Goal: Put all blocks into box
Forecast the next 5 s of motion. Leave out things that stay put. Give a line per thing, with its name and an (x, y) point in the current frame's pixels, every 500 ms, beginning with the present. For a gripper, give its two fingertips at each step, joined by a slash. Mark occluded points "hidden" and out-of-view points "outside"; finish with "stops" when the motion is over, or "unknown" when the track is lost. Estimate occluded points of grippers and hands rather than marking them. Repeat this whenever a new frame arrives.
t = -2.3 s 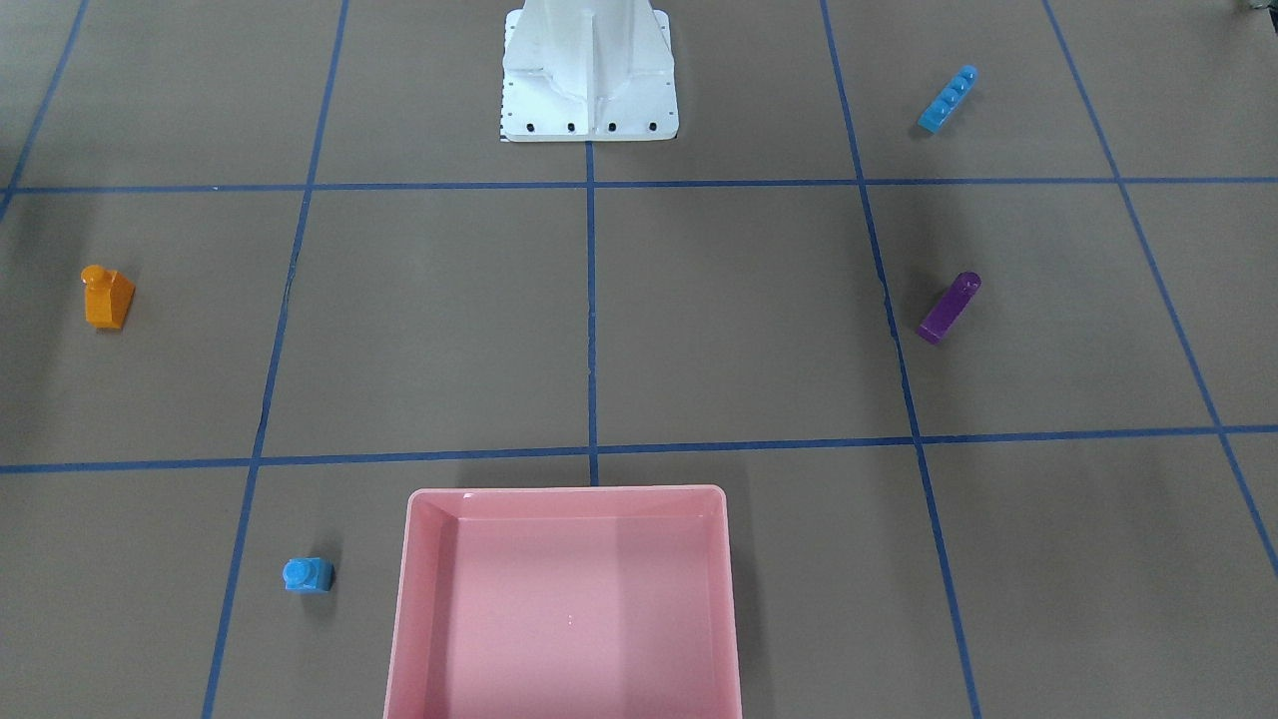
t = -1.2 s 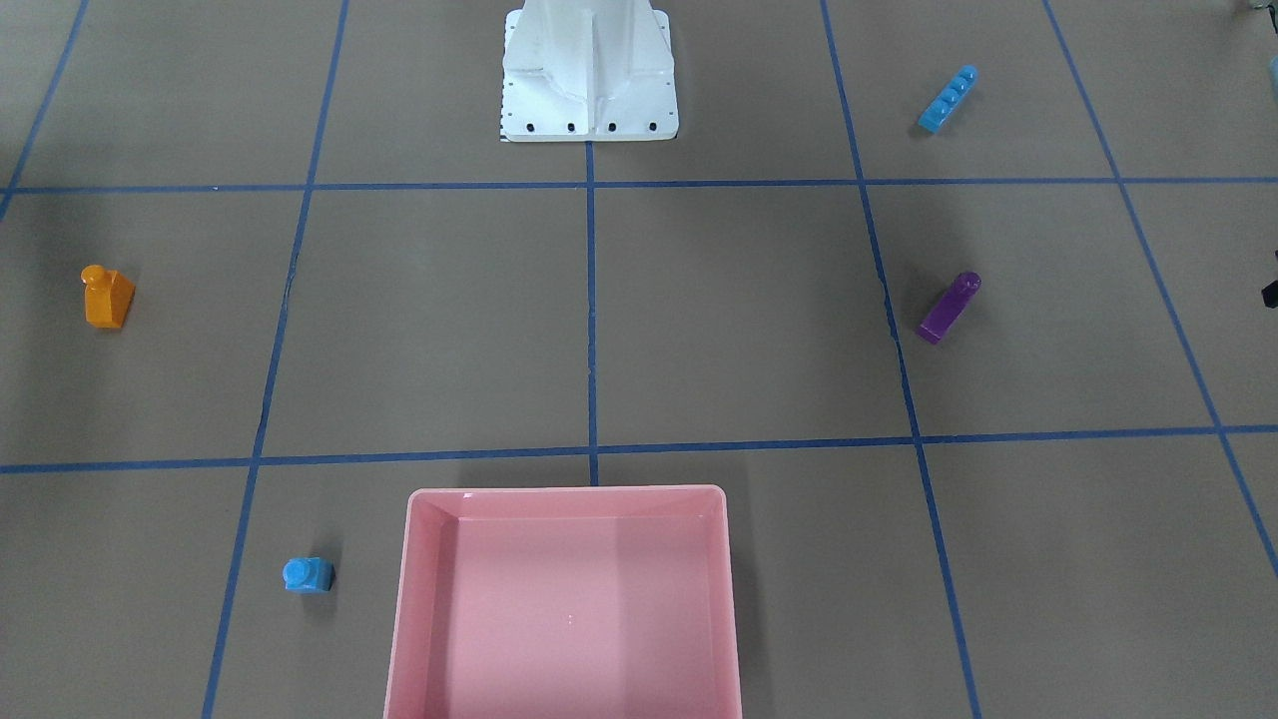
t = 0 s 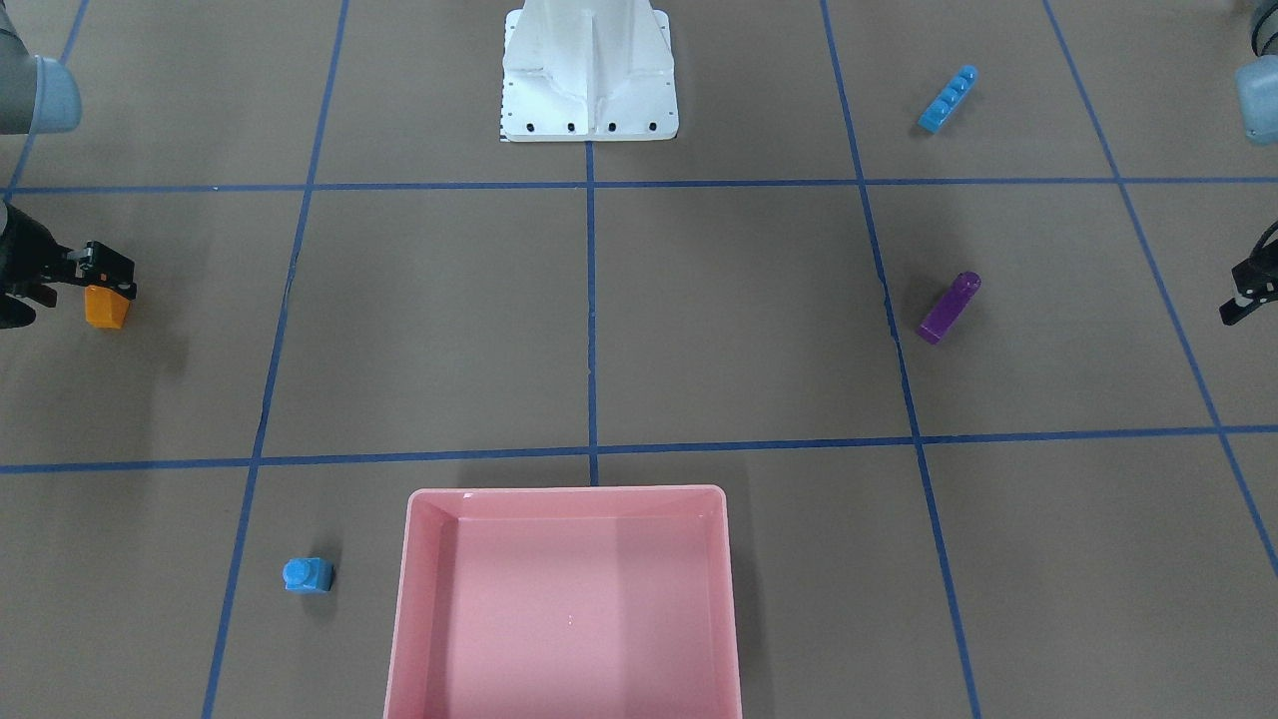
orange sloped block: (108, 298) (108, 298) (96, 305) (60, 325) (25, 345) (66, 364) (162, 382) (274, 448) (387, 518) (500, 587) (532, 600)
purple curved block: (949, 306) (949, 306) (949, 306) (949, 306) (949, 306) (949, 306) (949, 306) (947, 296) (946, 285) (945, 275) (879, 355)
robot's left gripper: outside/(1228, 321) outside/(1228, 321) outside/(1220, 322) (1193, 342)/(1112, 321) (1072, 309)/(997, 286) (1002, 304)/(936, 276) (991, 311)/(929, 282) (978, 312)/(920, 283) (949, 303)/(927, 292) (952, 274)/(929, 262) (951, 279)/(923, 267)
robot's right gripper: (131, 289)/(57, 295) (145, 281)/(76, 287) (126, 287)/(96, 290) (85, 293)/(58, 294) (39, 318)/(11, 320) (91, 347)/(58, 346) (204, 359)/(170, 354) (313, 397)/(277, 390) (428, 487)/(390, 482) (521, 565)/(484, 568) (565, 585)/(503, 594)

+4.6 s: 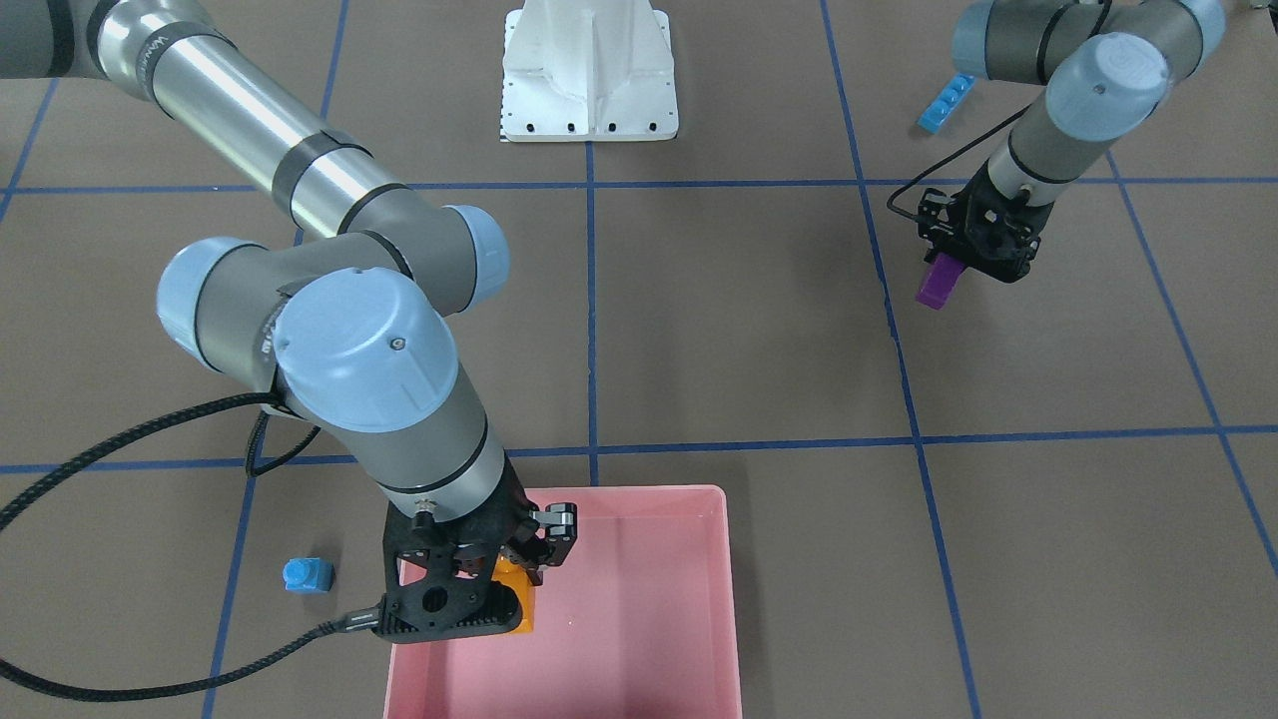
orange sloped block: (513, 595) (534, 601) (555, 607) (576, 613) (577, 613) (577, 613) (577, 613) (564, 619) (537, 631) stops
purple curved block: (945, 274) (870, 365) (796, 456) (722, 548) (659, 571) (599, 591) (608, 601) (626, 596) (656, 571) (673, 563) (685, 557)
small blue block: (306, 575) (306, 575) (306, 575) (306, 575) (306, 575) (306, 575) (306, 575) (306, 575) (314, 581) (344, 604) (363, 619)
robot's left gripper: (954, 272)/(930, 260) (946, 285)/(918, 272) (841, 351)/(807, 342) (727, 510)/(691, 505) (636, 559)/(599, 556) (615, 581)/(581, 579) (621, 590)/(588, 589) (623, 585)/(569, 584) (629, 578)/(537, 574) (673, 530)/(574, 524) (882, 387)/(792, 368)
robot's right gripper: (529, 571)/(493, 574) (567, 584)/(501, 594) (515, 573)/(412, 585) (321, 549)/(207, 580) (271, 549)/(170, 580) (328, 542)/(239, 568) (354, 551)/(269, 573) (333, 570)/(267, 586) (310, 581)/(278, 589) (313, 589)/(276, 596) (425, 631)/(385, 636)

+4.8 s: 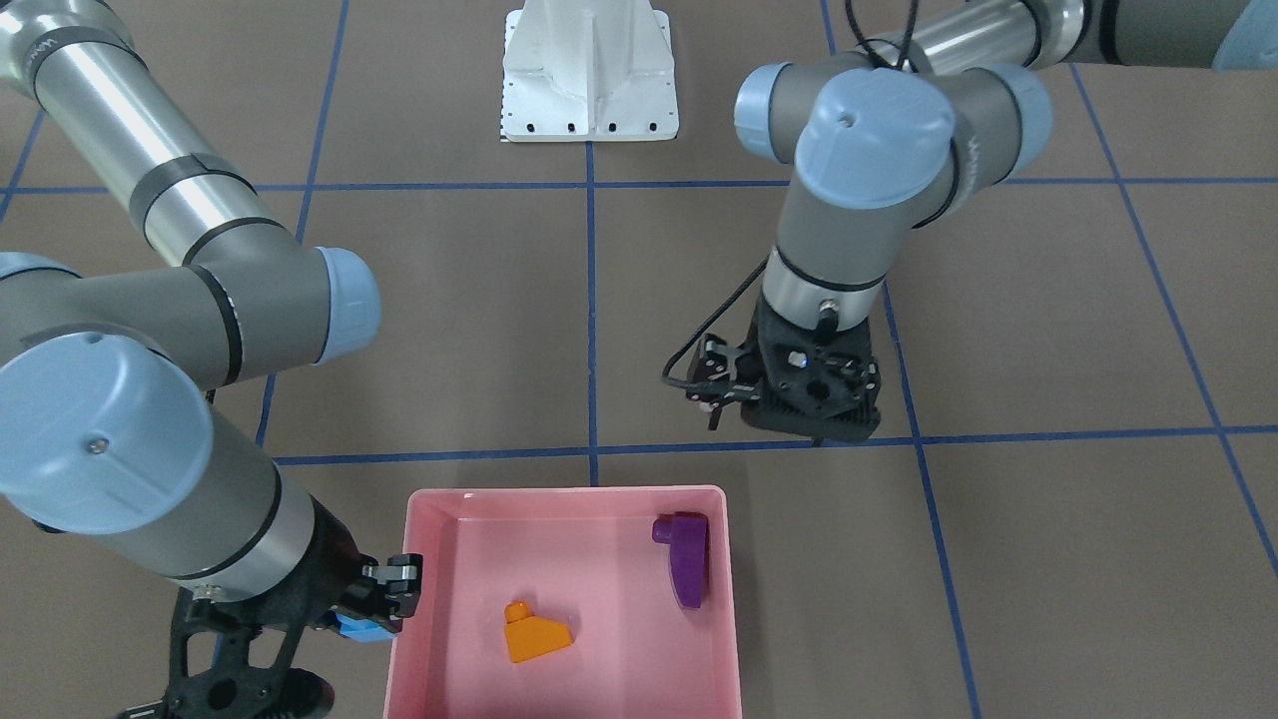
small blue block: (363, 619) hidden hidden hidden hidden (567, 557) stops
long blue block: hidden hidden (946, 98) (946, 98) (946, 98) (946, 98) (945, 94) (941, 86) (937, 78) (915, 99) (893, 120)
robot's left gripper: (808, 439)/(714, 424) (990, 288)/(908, 266) (1040, 208)/(968, 188) (1018, 153)/(957, 135) (1013, 114)/(954, 97) (981, 100)/(926, 84) (972, 107)/(919, 92) (953, 109)/(923, 100) (945, 82)/(927, 77) (949, 58)/(930, 51) (920, 105)/(901, 97)
robot's right gripper: (391, 614)/(351, 619) (479, 648)/(441, 652) (525, 636)/(489, 640) (549, 623)/(510, 626) (580, 620)/(485, 628) (541, 556)/(434, 564) (323, 411)/(204, 422) (94, 346)/outside outside outside outside

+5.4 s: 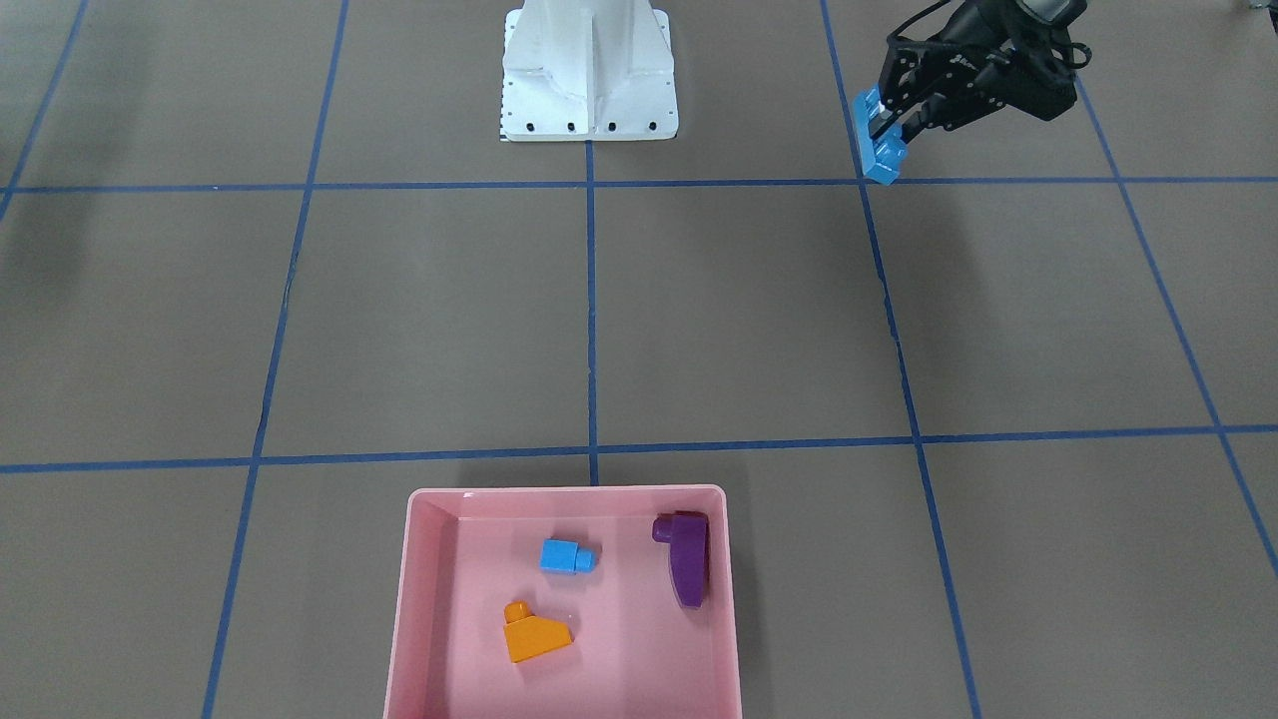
long blue block: (877, 136) (726, 276) (610, 400) (560, 496) (510, 592) (498, 590) (491, 573) stops
robot's left gripper: (883, 157)/(861, 148) (764, 254)/(735, 246) (596, 445)/(557, 442) (524, 591)/(484, 592) (519, 607)/(486, 608) (546, 595)/(476, 598) (553, 584)/(455, 587) (527, 573)/(423, 571) (526, 546)/(421, 538) (650, 516)/(561, 509) (942, 530)/(863, 526)

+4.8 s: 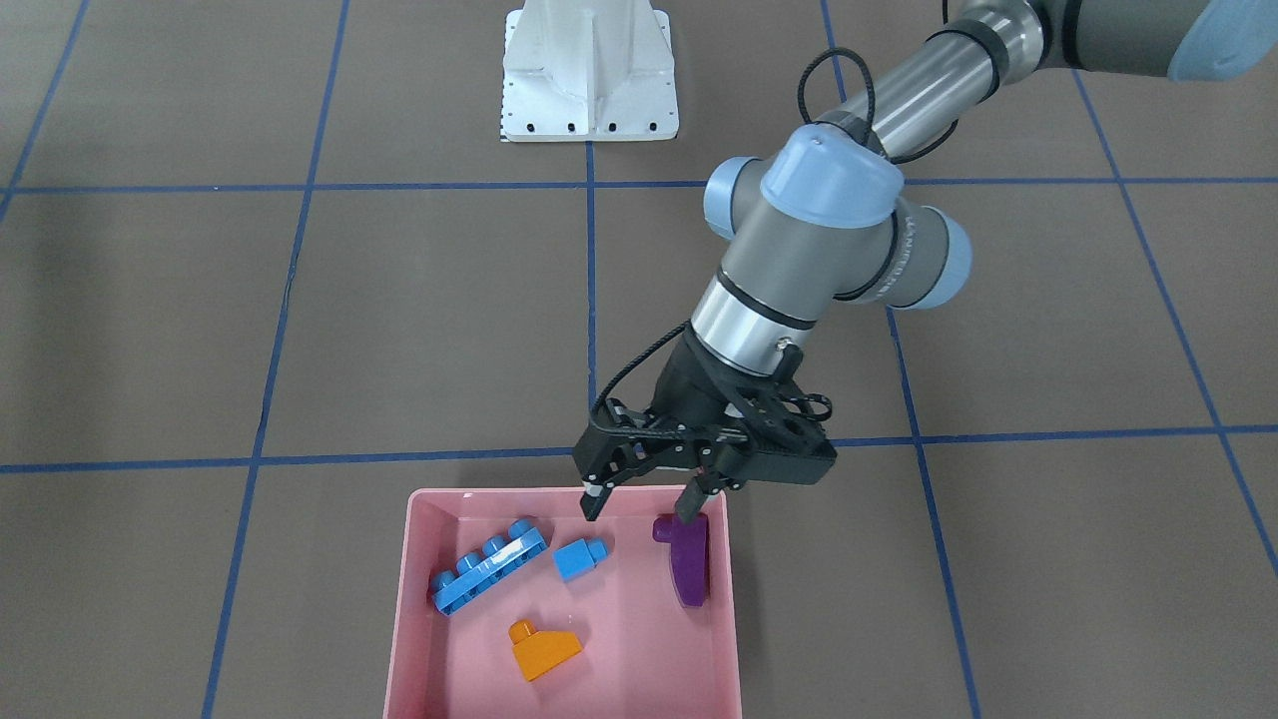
green block: hidden hidden hidden (480, 599) (484, 572) (488, 546) stops
robot's left gripper: (820, 529)/(738, 526) (1149, 491)/(1070, 485) outside/(1218, 394) outside/(1255, 346) outside/(1270, 333) outside outside outside outside stops
robot's right gripper: outside (98, 409)/(60, 413) (371, 554)/(335, 558) (505, 593)/(470, 597) (497, 585)/(392, 605) (177, 534)/(46, 579) outside outside outside outside outside

